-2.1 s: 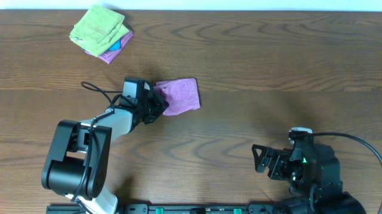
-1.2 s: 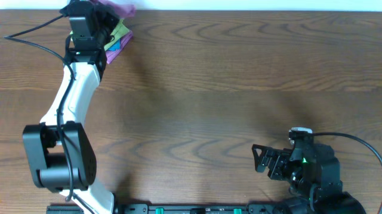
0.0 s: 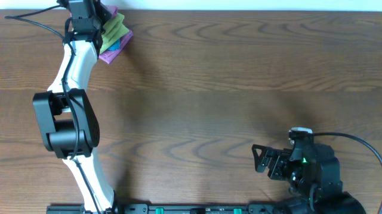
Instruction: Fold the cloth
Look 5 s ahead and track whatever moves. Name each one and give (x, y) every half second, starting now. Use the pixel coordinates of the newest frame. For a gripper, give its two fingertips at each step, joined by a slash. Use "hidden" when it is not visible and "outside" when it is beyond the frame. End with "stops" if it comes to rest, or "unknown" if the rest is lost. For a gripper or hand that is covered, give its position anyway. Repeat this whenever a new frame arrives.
folded purple cloth: (98, 17) (95, 22) (96, 25) (97, 27) stops
robot's left gripper: (96, 9)/(96, 8) (92, 28)/(102, 18) (87, 47)/(105, 29) (86, 52)/(104, 34) (76, 56)/(95, 38) (71, 27)/(71, 26) (85, 37)/(85, 37) (85, 39)/(85, 38) (58, 43)/(82, 23) (41, 70)/(71, 47) (28, 128)/(63, 101)

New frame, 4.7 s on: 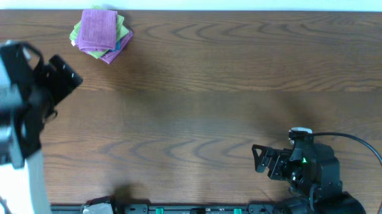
robot's left gripper: (37, 92)/(68, 67) (25, 160)/(63, 134) (24, 173)/(61, 148) (39, 162)/(72, 141) (63, 156)/(93, 140) (78, 153)/(108, 143) (83, 156)/(112, 146) (85, 159)/(114, 150) stops

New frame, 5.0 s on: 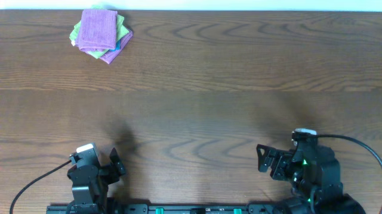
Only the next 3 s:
robot's right gripper: (259, 146)/(288, 151) (273, 141)/(307, 140) (269, 147)/(301, 148) stops

